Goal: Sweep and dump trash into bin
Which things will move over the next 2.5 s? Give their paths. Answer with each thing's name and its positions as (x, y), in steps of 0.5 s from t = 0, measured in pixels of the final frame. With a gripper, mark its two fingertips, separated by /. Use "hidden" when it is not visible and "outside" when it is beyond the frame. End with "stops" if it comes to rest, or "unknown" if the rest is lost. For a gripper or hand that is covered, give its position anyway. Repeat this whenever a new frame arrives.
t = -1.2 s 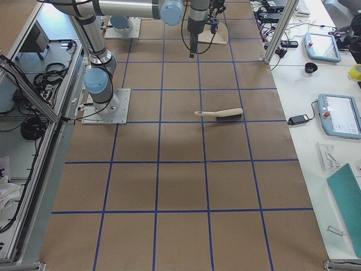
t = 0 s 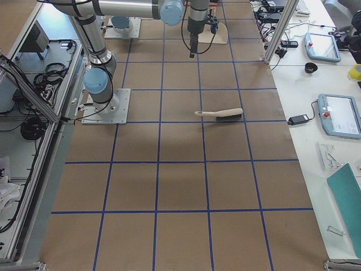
robot's left gripper: outside outside outside outside outside/(206, 3) outside/(195, 1)

